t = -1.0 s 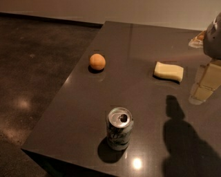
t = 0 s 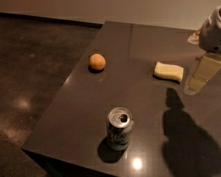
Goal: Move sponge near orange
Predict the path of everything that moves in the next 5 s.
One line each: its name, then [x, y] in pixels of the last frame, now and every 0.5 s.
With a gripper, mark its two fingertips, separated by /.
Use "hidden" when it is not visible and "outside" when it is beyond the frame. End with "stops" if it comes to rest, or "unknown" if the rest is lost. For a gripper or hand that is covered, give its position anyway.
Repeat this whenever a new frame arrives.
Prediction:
yellow sponge: [169, 72] [169, 72] [169, 72] [169, 72] [169, 72] [168, 72] [168, 73] [165, 72] [157, 69] [144, 68] [136, 69]
robot gripper: [189, 92]/[189, 41] [183, 88]/[185, 43] [176, 86]/[180, 46] [171, 83]/[175, 49] [168, 83]/[173, 53] [167, 82]/[171, 57] [167, 80]/[170, 63] [165, 77]/[167, 66] [157, 73]/[160, 63] [144, 72]/[147, 62] [137, 73]/[139, 63]

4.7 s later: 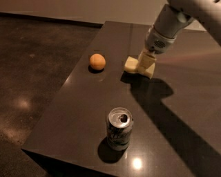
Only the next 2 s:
yellow sponge: [139, 67] [134, 69] [129, 71] [127, 70] [125, 72]
robot gripper: [140, 72]/[142, 62] [135, 73]/[137, 63] [130, 75]/[132, 65] [127, 76]/[130, 62] [124, 80]/[128, 56]

